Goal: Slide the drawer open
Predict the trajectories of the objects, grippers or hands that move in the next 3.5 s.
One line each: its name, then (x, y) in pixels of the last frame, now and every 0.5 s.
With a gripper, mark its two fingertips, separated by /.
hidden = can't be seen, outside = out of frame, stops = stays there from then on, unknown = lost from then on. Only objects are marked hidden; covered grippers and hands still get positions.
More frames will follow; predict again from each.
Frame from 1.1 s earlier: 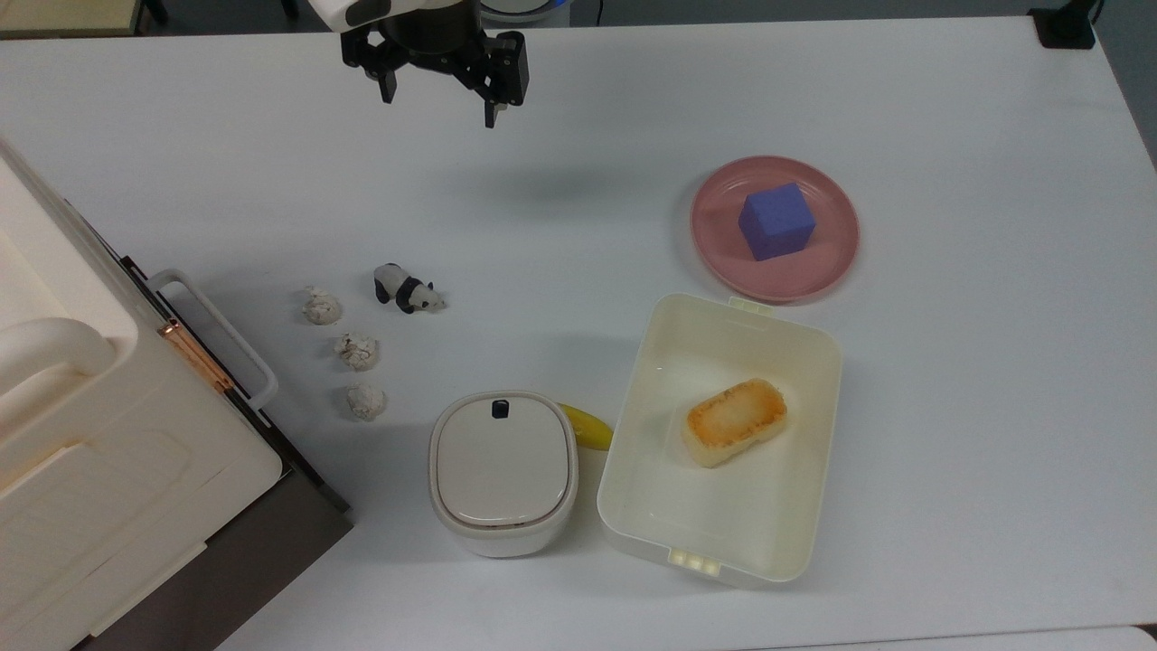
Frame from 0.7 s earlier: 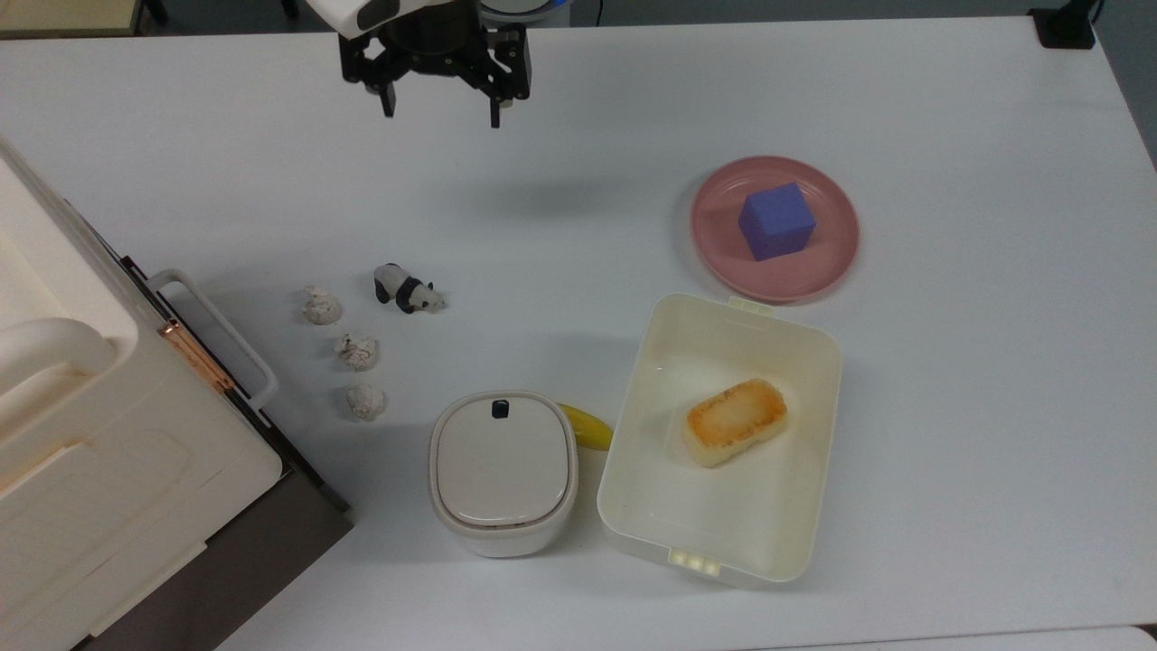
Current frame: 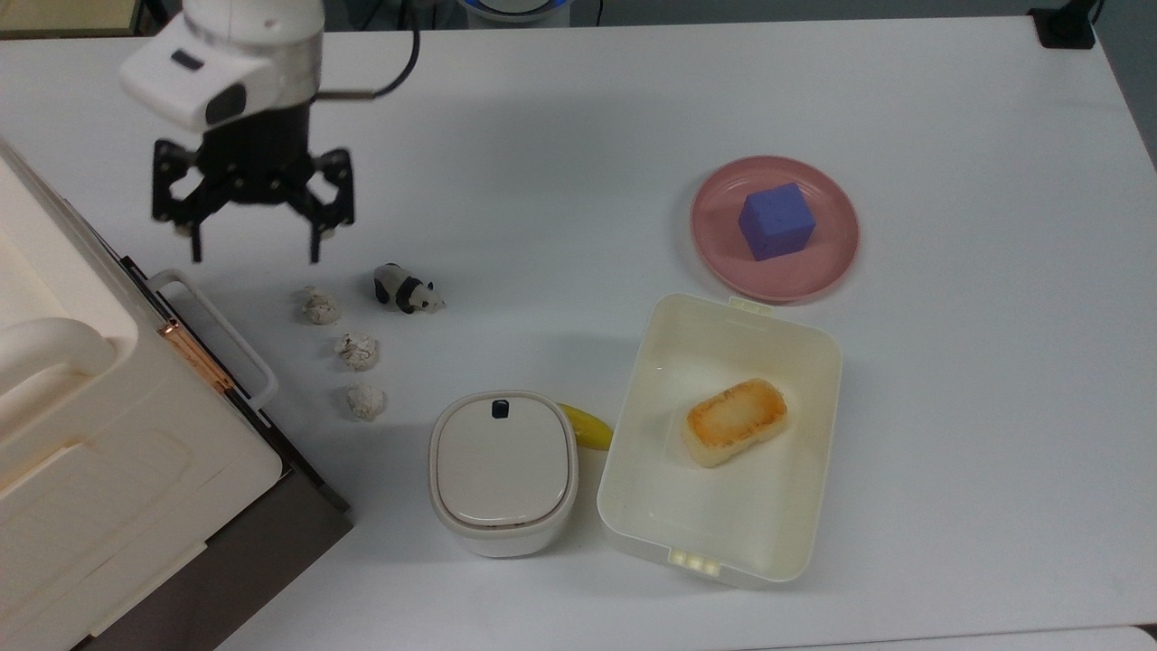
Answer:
wooden drawer with white handle: (130, 391) (130, 391) (132, 390) (151, 378) (208, 346) (257, 325) stops
gripper: (201, 254)/(307, 257) (161, 310)/(259, 314) (220, 341)/(307, 336) (243, 347)/(277, 344) (311, 301)/(333, 298) (376, 285)/(435, 279) (378, 256)/(471, 260) (472, 158)/(563, 181)

